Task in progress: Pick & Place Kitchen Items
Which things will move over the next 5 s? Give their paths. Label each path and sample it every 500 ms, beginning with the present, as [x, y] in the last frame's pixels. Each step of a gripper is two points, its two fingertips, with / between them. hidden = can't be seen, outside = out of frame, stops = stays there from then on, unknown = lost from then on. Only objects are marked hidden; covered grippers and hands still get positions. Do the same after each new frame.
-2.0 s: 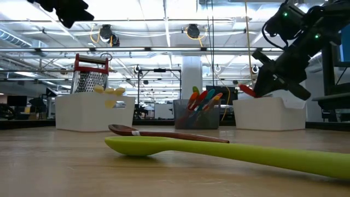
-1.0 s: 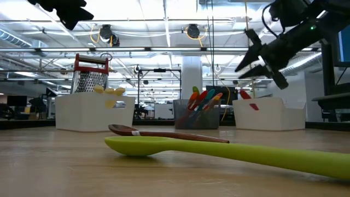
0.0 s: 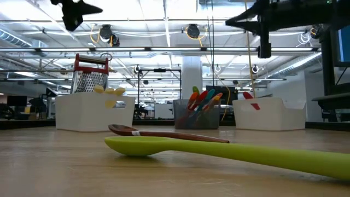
robot's left gripper: [103, 11]/outside [127, 7]/outside [133, 5]/outside [124, 33]/[147, 13] [149, 46]/[169, 25] [146, 20]/outside [108, 12]/outside [76, 3]/outside [57, 20]/[56, 4] [56, 27]/[50, 12] [55, 35]/[48, 21]
robot's right gripper: [226, 23]/[226, 24] outside outside outside outside outside outside outside [148, 1]/[151, 16] [159, 58]/[166, 71] [167, 82]/[175, 92]

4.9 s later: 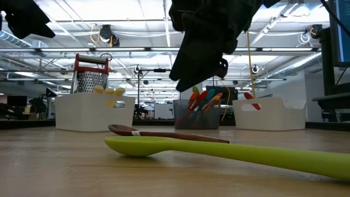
brown wooden spoon: [164, 134] [164, 134] [169, 114] [175, 94] [181, 65] [200, 12] [243, 25] [261, 48] [260, 84] [264, 90] [265, 103]
robot's left gripper: [54, 35]/[48, 22] [54, 35]/[48, 22] [54, 35]/[48, 22] [54, 35]/[48, 22] [55, 35]/[48, 22] [55, 35]/[48, 22] [65, 32]/[59, 24] [69, 36]/[67, 29] [67, 34]/[63, 25] [63, 33]/[57, 22] [62, 33]/[56, 23]
robot's right gripper: [169, 72]/[176, 83] [170, 117]/[179, 124] [219, 176]/[224, 172] [216, 161]/[218, 161] [185, 53]/[187, 56] [203, 4]/[205, 6] [248, 20]/[250, 21] [260, 45]/[262, 46] [257, 78]/[258, 79] [259, 83]/[262, 85] [255, 82]/[261, 85]

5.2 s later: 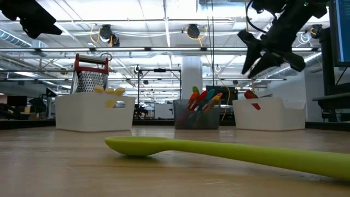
robot's left gripper: [62, 33]/[56, 23] [63, 33]/[57, 23] [63, 6]/outside outside outside outside outside outside [48, 6]/outside [47, 7]/outside [42, 6]/outside
robot's right gripper: [244, 74]/[248, 77] [225, 47]/[225, 47] [203, 13]/[203, 14] outside outside outside outside/[199, 18] [199, 17]/[193, 56] [178, 22]/[181, 62] [166, 139]/[179, 155] [137, 32]/[153, 78]

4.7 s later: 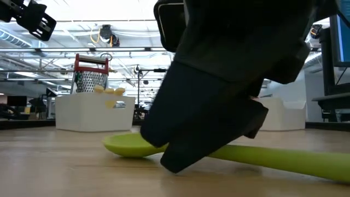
robot's left gripper: [44, 7]/outside [41, 6]/outside [42, 6]/outside [41, 11]/outside [40, 14]/outside [40, 16]/outside [40, 16]/outside [40, 17]/outside [43, 20]/[17, 3] stops
robot's right gripper: [153, 132]/[168, 154] [168, 33]/[178, 74] [183, 64]/[191, 93] [174, 144]/[186, 157] [158, 91]/[170, 119] [178, 49]/[188, 83] [189, 83]/[198, 106] [185, 110]/[194, 128] [170, 146]/[182, 156] [135, 96]/[151, 124] outside/[92, 30]

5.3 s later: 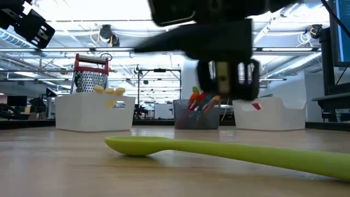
robot's left gripper: [43, 21]/[18, 3] [44, 24]/[21, 6] [49, 27]/[28, 11] stops
robot's right gripper: outside/[124, 27] [189, 40]/[190, 49] [189, 68]/[189, 68] [190, 66]/[190, 66] [185, 67]/[185, 67] [178, 71]/[178, 71] [172, 74]/[172, 74] [174, 69]/[180, 82] [191, 74]/[197, 98] [170, 116]/[180, 134] [218, 181]/[222, 178]

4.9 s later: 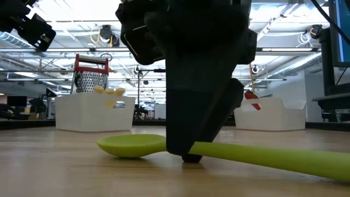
green silicone spoon: [230, 153] [234, 154] [191, 13] [217, 2] [247, 45] [256, 72] [256, 95] [250, 109] stops
robot's left gripper: [50, 28]/[28, 12] [50, 27]/[28, 12] [50, 26]/[28, 11] [50, 26]/[28, 11] [56, 28]/[37, 15] [64, 31]/[49, 22] [66, 33]/[53, 23] [68, 34]/[56, 25] [71, 9]/outside [65, 8]/outside [70, 18]/[58, 5]
robot's right gripper: [202, 176]/[210, 175] [222, 176]/[224, 175] [147, 24]/[149, 26] [213, 14]/[214, 15] [250, 52]/[251, 53] [259, 81]/[261, 82] [264, 91]/[266, 94] [260, 88]/[262, 90] [240, 60]/[240, 60] [236, 28]/[236, 28] [246, 27]/[246, 27]

